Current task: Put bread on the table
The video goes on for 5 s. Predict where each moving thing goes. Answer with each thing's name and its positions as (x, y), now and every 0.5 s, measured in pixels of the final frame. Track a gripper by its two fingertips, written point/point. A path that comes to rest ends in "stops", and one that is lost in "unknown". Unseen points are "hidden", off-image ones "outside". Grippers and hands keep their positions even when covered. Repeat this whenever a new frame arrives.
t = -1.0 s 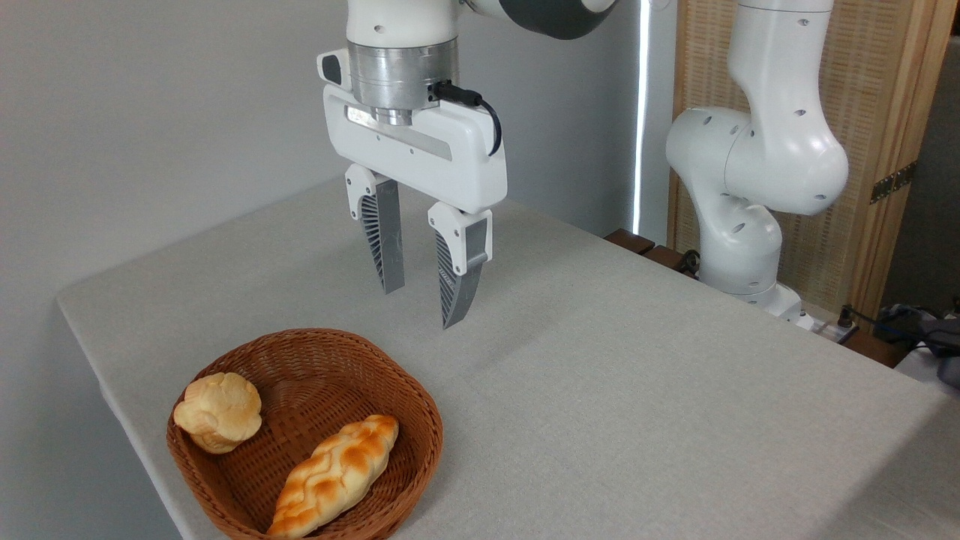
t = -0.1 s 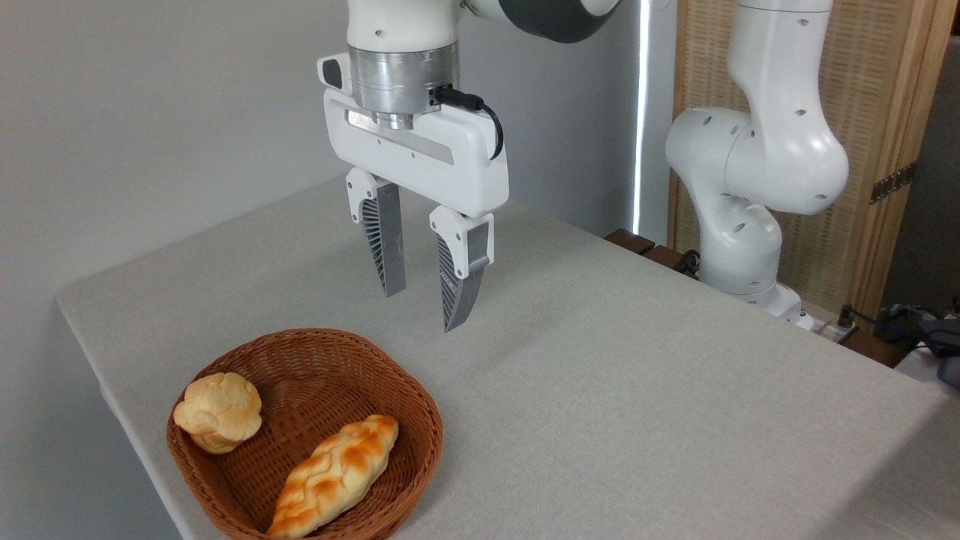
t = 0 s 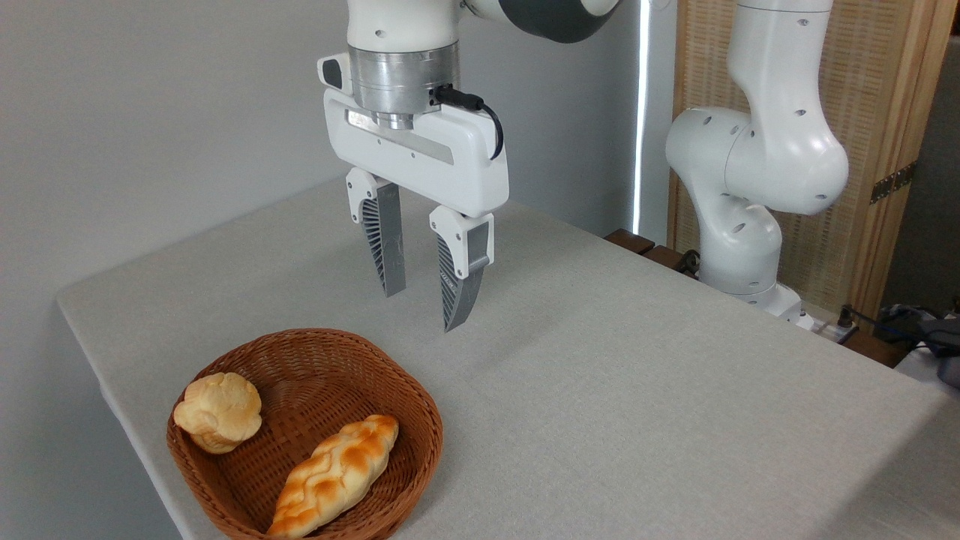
robot gripper: (394, 294)/(450, 330) (394, 295)/(450, 331) (388, 298)/(442, 335) (353, 306)/(402, 345) (284, 336)/(322, 380) (229, 360)/(259, 409) (214, 370)/(242, 419) (216, 387)/(244, 435) (219, 403)/(246, 451) (224, 413)/(238, 438) (228, 403)/(237, 417)

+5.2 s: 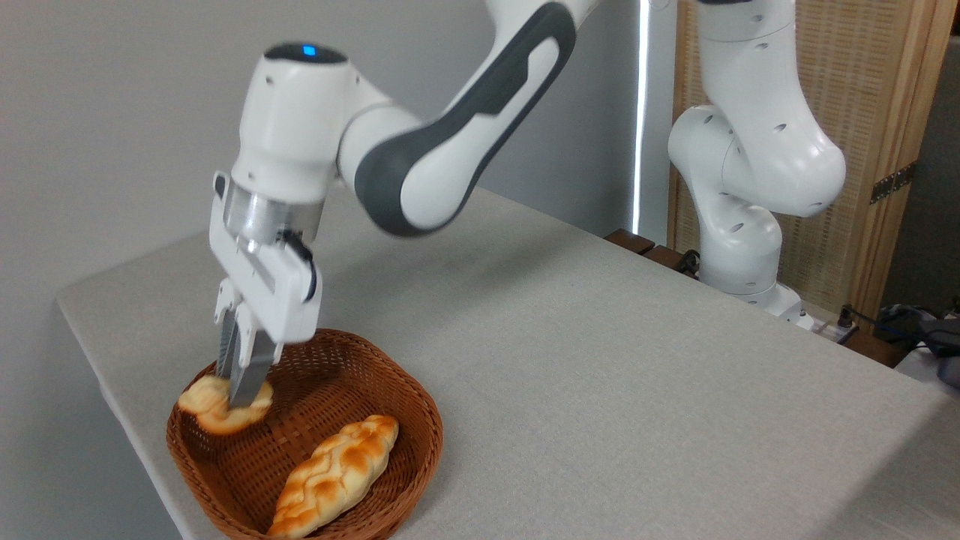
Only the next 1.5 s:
round bread roll: (226, 403) (298, 373) (370, 344) (427, 320)
robot gripper: (230, 393)/(238, 407) (299, 364)/(309, 375) (368, 334)/(379, 344) (423, 310)/(435, 320)

